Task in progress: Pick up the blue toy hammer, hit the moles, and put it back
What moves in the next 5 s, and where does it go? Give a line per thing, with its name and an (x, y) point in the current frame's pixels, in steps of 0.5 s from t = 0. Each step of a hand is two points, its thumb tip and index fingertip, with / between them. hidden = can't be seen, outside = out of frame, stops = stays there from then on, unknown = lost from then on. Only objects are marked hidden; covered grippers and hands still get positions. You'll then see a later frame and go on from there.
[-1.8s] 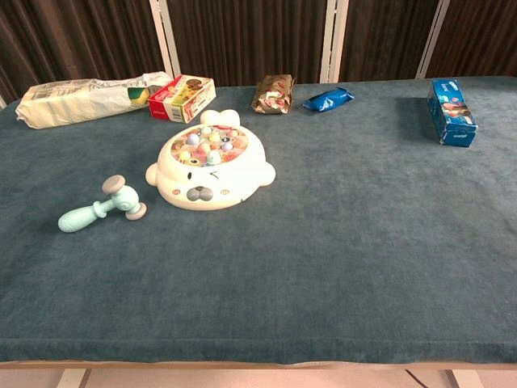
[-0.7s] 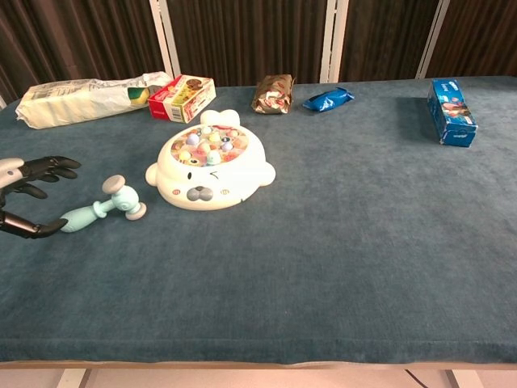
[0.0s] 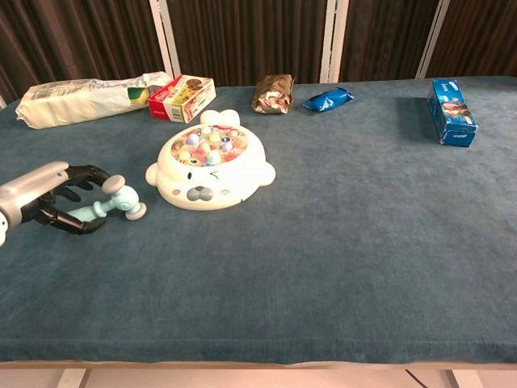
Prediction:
light blue toy hammer: (106, 206) (106, 206) (106, 206) (106, 206) (106, 206) (105, 205) (103, 205) (92, 179) (75, 136) (84, 102) (137, 103)
five-fingered robot hand: (105, 220)/(114, 183) (115, 212)/(112, 195) (115, 209)/(114, 194) (111, 206)/(112, 196) (116, 210)/(113, 197) (110, 213)/(111, 197) (106, 212)/(109, 198) (95, 186)/(104, 183) (77, 144)/(90, 147) (85, 111)/(98, 113) (136, 111)/(146, 113)

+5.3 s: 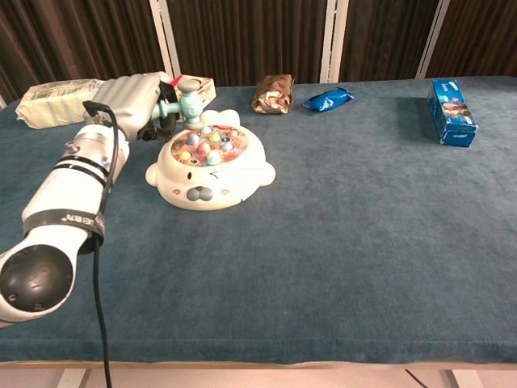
light blue toy hammer: (173, 108) (191, 116) (191, 124) (184, 115) (172, 108) (174, 119) (170, 119) (136, 140) (109, 166) (110, 182) (105, 186)
five-fingered robot hand: (171, 115)/(179, 114) (190, 122)/(195, 121) (190, 130)/(195, 129) (182, 121)/(188, 120) (172, 114)/(179, 114) (174, 124)/(179, 124) (170, 124)/(176, 125) (135, 146)/(143, 148) (108, 171)/(116, 173) (107, 187)/(118, 187) (103, 192)/(113, 189)

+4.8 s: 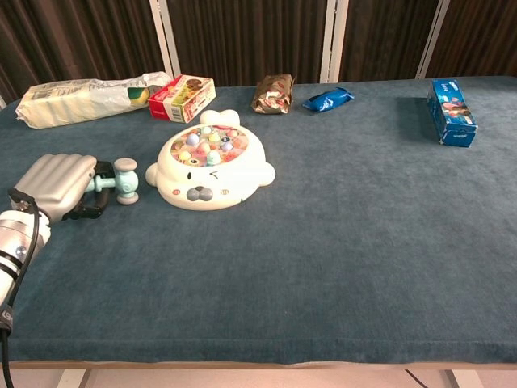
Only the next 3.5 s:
light blue toy hammer: (107, 183) (102, 190) (98, 193) stops
five-fingered robot hand: (105, 189)/(115, 188) (101, 196)/(111, 190) (99, 201)/(107, 186) (99, 202)/(107, 184) (107, 207)/(115, 172) (108, 198)/(113, 163) (103, 187)/(108, 147) (84, 156)/(90, 112)

